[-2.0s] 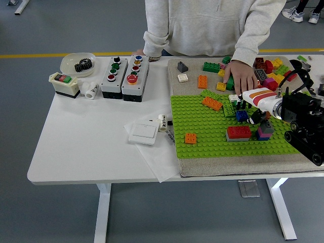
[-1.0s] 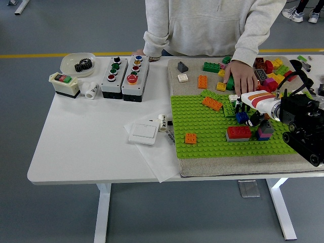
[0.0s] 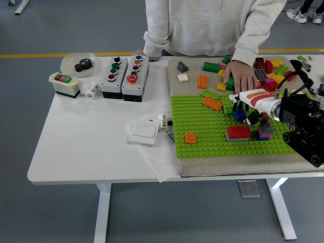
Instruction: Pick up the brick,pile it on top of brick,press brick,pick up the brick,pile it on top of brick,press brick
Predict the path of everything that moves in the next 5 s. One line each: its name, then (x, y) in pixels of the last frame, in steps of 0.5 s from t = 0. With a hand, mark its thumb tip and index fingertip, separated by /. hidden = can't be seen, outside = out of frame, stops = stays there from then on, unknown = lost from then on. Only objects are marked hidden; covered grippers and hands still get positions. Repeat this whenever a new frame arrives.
blue square brick: (240, 115) (238, 108) (237, 104) (240, 111) (240, 117) (237, 122) (235, 125) (234, 127) stops
five-fingered robot hand: (243, 120)/(234, 110) (240, 113)/(232, 103) (238, 110)/(232, 99) (241, 116)/(235, 105) (241, 123)/(236, 111) (239, 128)/(233, 116) (237, 131)/(231, 119) (236, 132)/(231, 121) stops

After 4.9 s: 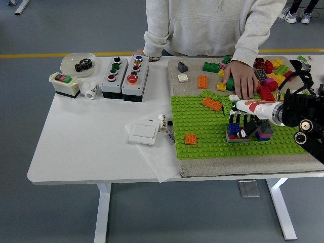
five-fingered robot hand: (235, 135)/(231, 123) (236, 135)/(232, 124) (236, 135)/(232, 124) (237, 135)/(233, 124) (238, 135)/(233, 123) (238, 131)/(231, 113) (238, 127)/(229, 101) (232, 125)/(228, 105) (227, 132)/(225, 120) (226, 139)/(224, 128) (228, 141)/(226, 131)

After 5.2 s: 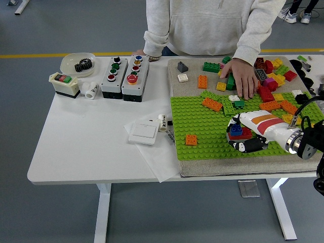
five-fingered robot hand: (228, 142)/(227, 132) (230, 144)/(230, 134) (232, 146)/(231, 135) (232, 148)/(232, 136) (233, 148)/(232, 136) (235, 141)/(233, 130) (234, 136)/(233, 123) (249, 90)/(251, 74) (273, 53)/(276, 39) (287, 56)/(296, 41) (297, 59)/(308, 44)
human hand on the left: (133, 53)/(139, 58) (118, 40)/(125, 47) (105, 23)/(106, 28) outside outside outside outside outside outside outside outside
human hand on the right: (221, 77)/(240, 96) (207, 46)/(218, 57) (176, 32)/(182, 38) (91, 41)/(94, 44) (1, 39)/(3, 43) outside outside outside outside outside outside

